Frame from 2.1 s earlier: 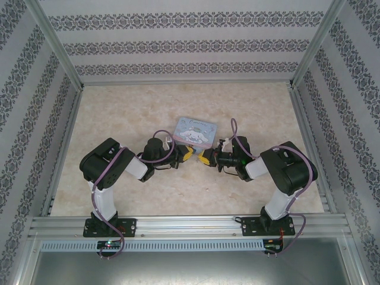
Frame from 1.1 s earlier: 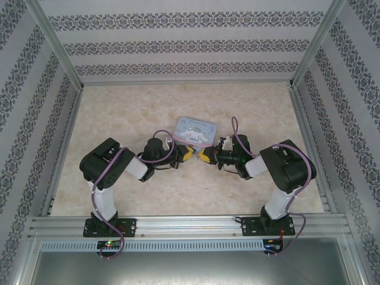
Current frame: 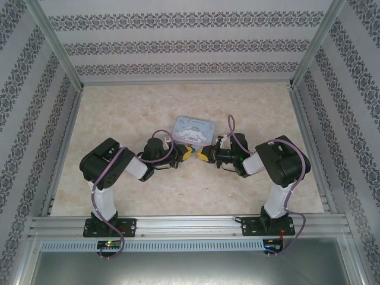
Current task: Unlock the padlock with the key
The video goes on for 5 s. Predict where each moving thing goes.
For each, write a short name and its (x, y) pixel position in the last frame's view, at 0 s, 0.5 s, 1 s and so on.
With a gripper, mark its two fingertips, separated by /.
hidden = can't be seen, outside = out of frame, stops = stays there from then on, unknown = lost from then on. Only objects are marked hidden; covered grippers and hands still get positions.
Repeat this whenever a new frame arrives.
small metal key: (197, 154) (197, 152) (197, 150) (197, 147) (196, 147) (194, 146) (195, 148) (199, 152) (201, 152) hidden hidden
robot's left gripper: (191, 151)/(191, 151) (191, 150)/(191, 150) (191, 148)/(191, 148) (191, 145)/(191, 145) (192, 145)/(192, 145) (190, 143)/(190, 143) (190, 144)/(190, 144) (194, 150)/(194, 150) stops
robot's right gripper: (198, 153)/(198, 153) (198, 151)/(198, 151) (198, 149)/(198, 149) (198, 146)/(198, 146) (199, 145)/(199, 145) (194, 142)/(194, 142) (193, 140)/(194, 145) (203, 146)/(206, 156) (197, 145)/(205, 146) (203, 158)/(209, 155) (201, 157)/(206, 154)

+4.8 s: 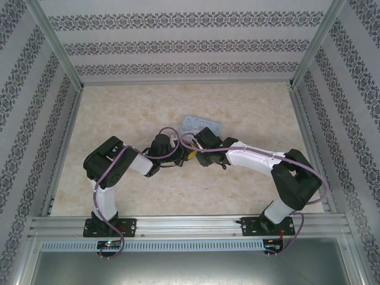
light blue cartoon tin box: (200, 134) (200, 133) (199, 133) (198, 132) (198, 133) (198, 133) (197, 132) (196, 132) (196, 133) (193, 131) (190, 127)
robot's left gripper: (196, 151)/(196, 151) (196, 151)/(196, 150) (195, 150)/(195, 149) (195, 149)/(195, 149) (195, 150)/(195, 150) (195, 150)/(195, 150) (195, 149)/(195, 149) (194, 148)/(194, 148) (194, 150)/(194, 150) (193, 151)/(193, 151) (188, 157)/(193, 150)
robot's right gripper: (202, 158)/(207, 155) (200, 156)/(204, 154) (202, 153)/(202, 153) (202, 153)/(202, 153) (200, 147)/(205, 146) (197, 156)/(202, 153) (199, 153)/(203, 151) (200, 150)/(200, 150) (197, 150)/(206, 148) (197, 154)/(205, 154) (197, 139)/(206, 141)

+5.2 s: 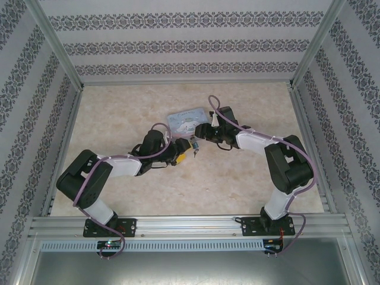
small blue padlock: (195, 144) (194, 144) (194, 144) (193, 143) (192, 142) (192, 143) (194, 143) (197, 141) (201, 135) (207, 127) (218, 137)
small metal key: (195, 152) (195, 152) (195, 152) (194, 151) (192, 150) (191, 151) (192, 151) (194, 149) (198, 142) (204, 134) (214, 142)
robot's left gripper: (186, 155)/(192, 147) (173, 130)/(182, 121) (164, 127)/(176, 121) (164, 127)/(177, 121) (164, 128)/(177, 122) (157, 130)/(172, 126) (160, 132)/(176, 131) (164, 131)/(178, 131) (167, 131)/(180, 130) stops
robot's right gripper: (196, 132)/(204, 135) (200, 142)/(206, 143) (196, 146)/(201, 147) (194, 144)/(199, 145) (191, 145)/(194, 145) (192, 146)/(193, 146) (195, 147)/(195, 147) (197, 144)/(197, 145) (200, 136)/(200, 136) (205, 124)/(206, 125) (215, 139)/(215, 139)

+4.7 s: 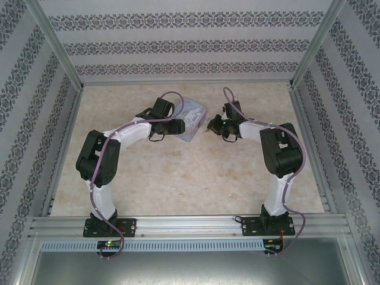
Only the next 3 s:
small blue padlock: (210, 123) (221, 142) stops
small metal key: (207, 130) (217, 146) stops
robot's left gripper: (170, 130)/(182, 130) (169, 133)/(184, 132) (146, 111)/(167, 108) (99, 126)/(122, 124) (108, 138)/(128, 137) (111, 136)/(131, 135) (111, 136)/(132, 135)
robot's right gripper: (209, 127)/(209, 127) (219, 142)/(224, 147) (231, 125)/(245, 136) (251, 120)/(272, 127) (252, 130)/(273, 133) (246, 129)/(266, 129) (247, 128)/(267, 129)

